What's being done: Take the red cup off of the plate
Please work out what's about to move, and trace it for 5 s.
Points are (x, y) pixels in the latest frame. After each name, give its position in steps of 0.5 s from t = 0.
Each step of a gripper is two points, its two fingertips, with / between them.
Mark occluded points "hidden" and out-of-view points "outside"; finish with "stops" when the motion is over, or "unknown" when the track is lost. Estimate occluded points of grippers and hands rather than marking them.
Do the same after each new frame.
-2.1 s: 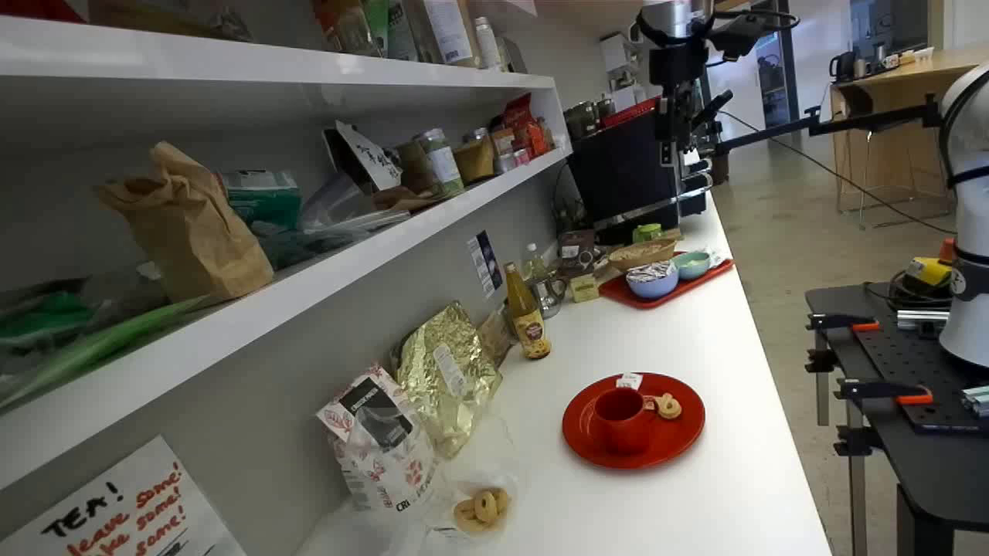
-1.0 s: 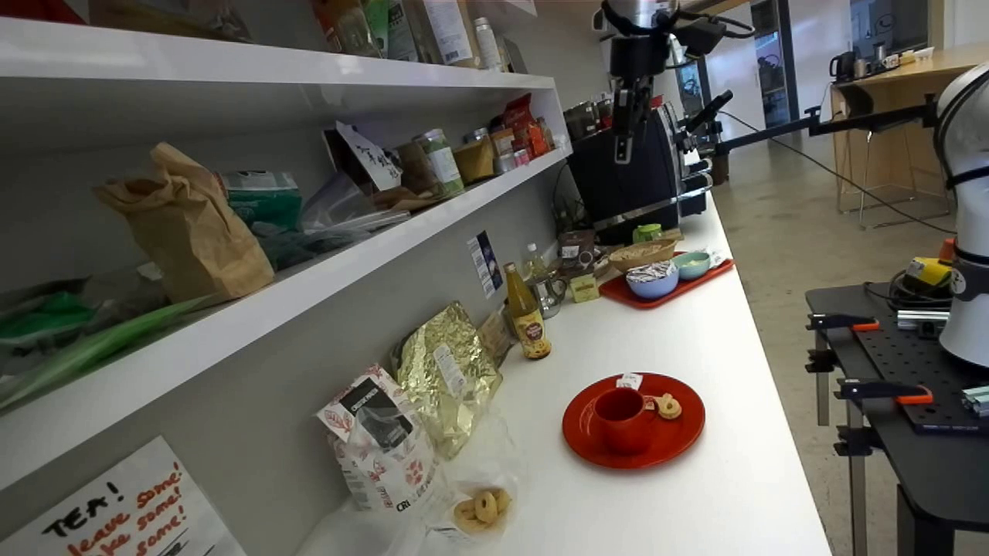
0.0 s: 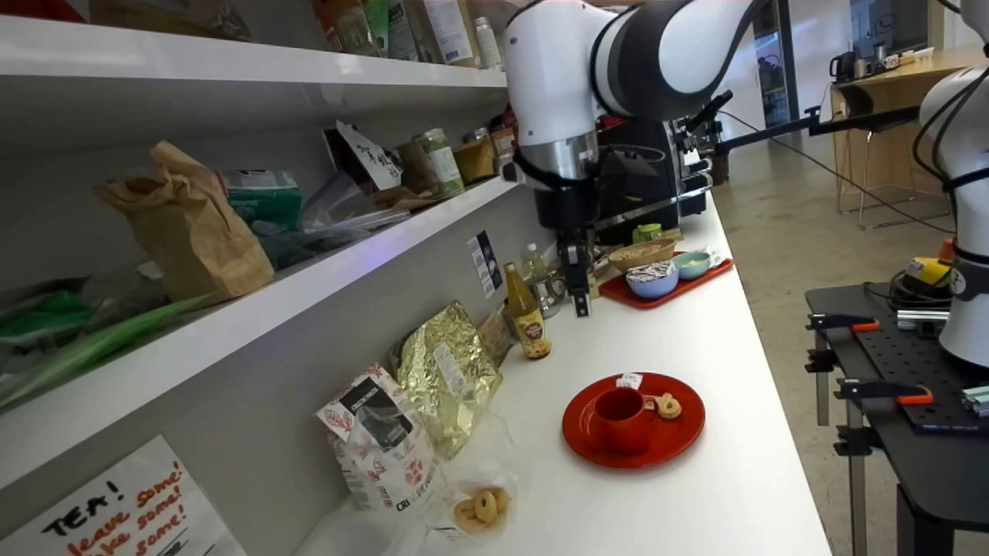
gripper: (579, 285)/(581, 315) (606, 354)/(614, 395) (599, 364)/(604, 406) (602, 367)/(604, 408) (619, 391)/(625, 436) (620, 395)/(626, 439) (614, 387)/(616, 429) (617, 394)/(619, 437) (623, 403)/(625, 444) (628, 419)/(630, 435) (615, 417)/(616, 421)

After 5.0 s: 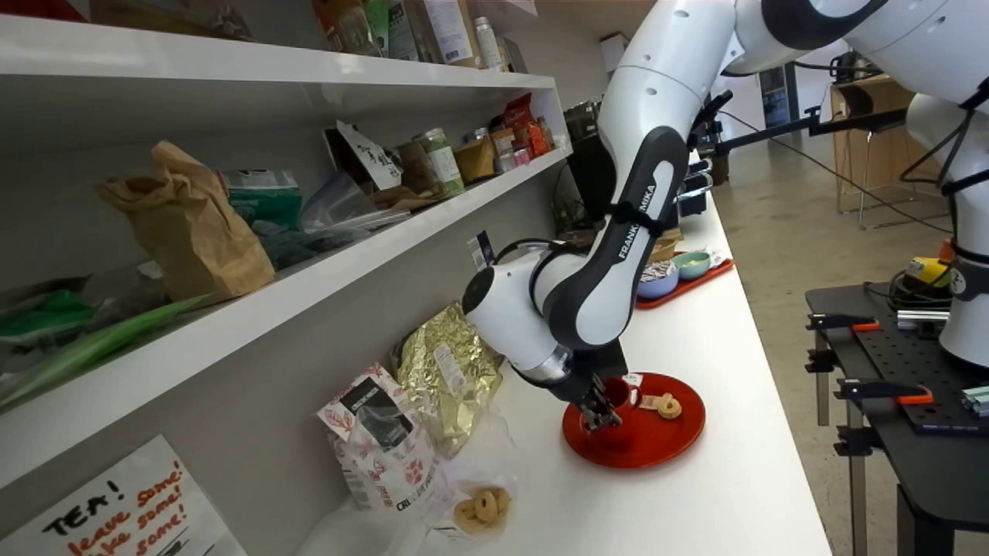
red cup: (609, 412) (543, 324) (514, 281) (513, 311) (540, 392) (567, 457) (586, 476) (596, 483) (599, 484) (606, 493) (611, 503)
gripper: (615, 417)/(616, 421) (544, 326)/(545, 330) (520, 274)/(521, 278) (518, 304)/(519, 308) (558, 407)/(560, 412) (583, 467)/(586, 472) (607, 495)/(610, 500) (606, 491)/(608, 496) (607, 492)/(609, 496) (614, 500)/(616, 505) (620, 510)/(623, 515)

